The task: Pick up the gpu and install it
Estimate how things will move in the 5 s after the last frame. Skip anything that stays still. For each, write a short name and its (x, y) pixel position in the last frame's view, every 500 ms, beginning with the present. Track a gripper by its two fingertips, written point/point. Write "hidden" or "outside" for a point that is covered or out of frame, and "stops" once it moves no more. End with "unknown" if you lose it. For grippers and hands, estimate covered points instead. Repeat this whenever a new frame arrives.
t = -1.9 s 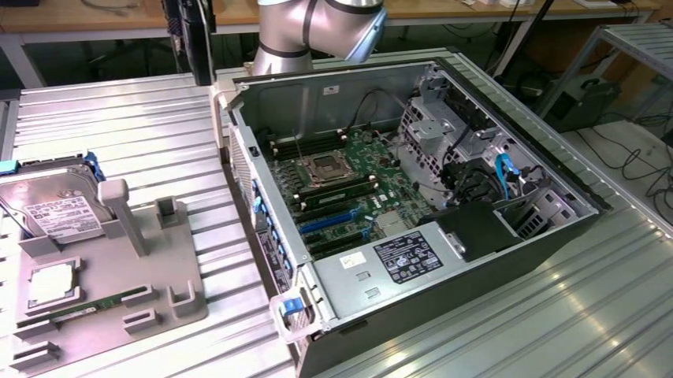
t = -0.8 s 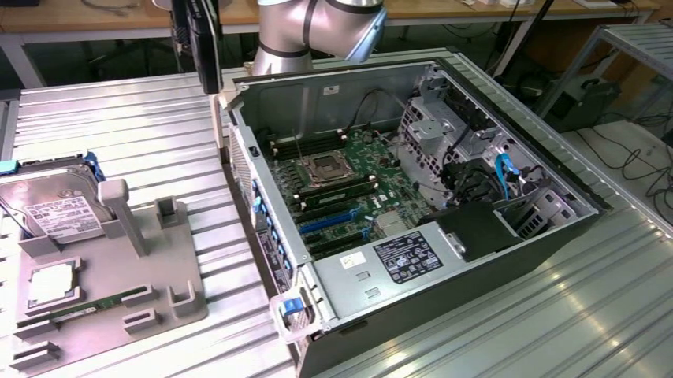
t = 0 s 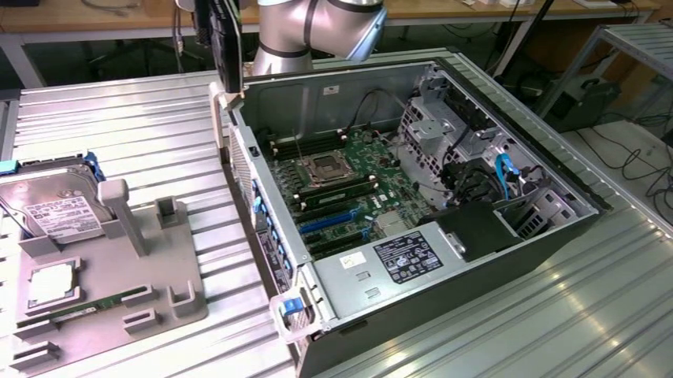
graphics card with black fan: (226, 37) (241, 38) (251, 39) (261, 39) (271, 40) (277, 41) (282, 43) (288, 44) (293, 46) (301, 47) (309, 49)
gripper: (232, 38)/(210, 39) (243, 38)/(221, 40) (252, 38)/(230, 40) (262, 38)/(241, 39) (271, 39)/(250, 40) (278, 39)/(258, 41) (287, 39)/(268, 41) (290, 43)/(271, 45) (292, 48)/(273, 50) (296, 54)/(277, 56) (305, 56)/(287, 58)

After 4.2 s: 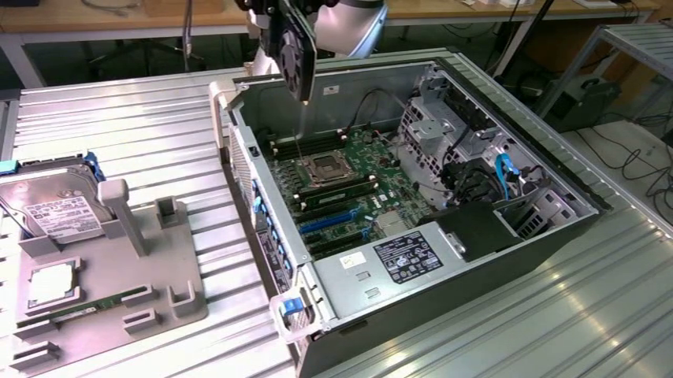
graphics card with black fan: (296, 46) (304, 48) (312, 50) (321, 52) (329, 54) (343, 54) (358, 54) (369, 55) (381, 55) (392, 55) (403, 55)
gripper: (293, 50)/(274, 52) (299, 55)/(281, 57) (309, 56)/(291, 58) (315, 61)/(298, 63) (329, 63)/(312, 65) (341, 63)/(325, 65) (355, 64)/(340, 66) (369, 65)/(355, 67) (380, 66)/(366, 68) (394, 67)/(380, 69) (405, 69)/(392, 71)

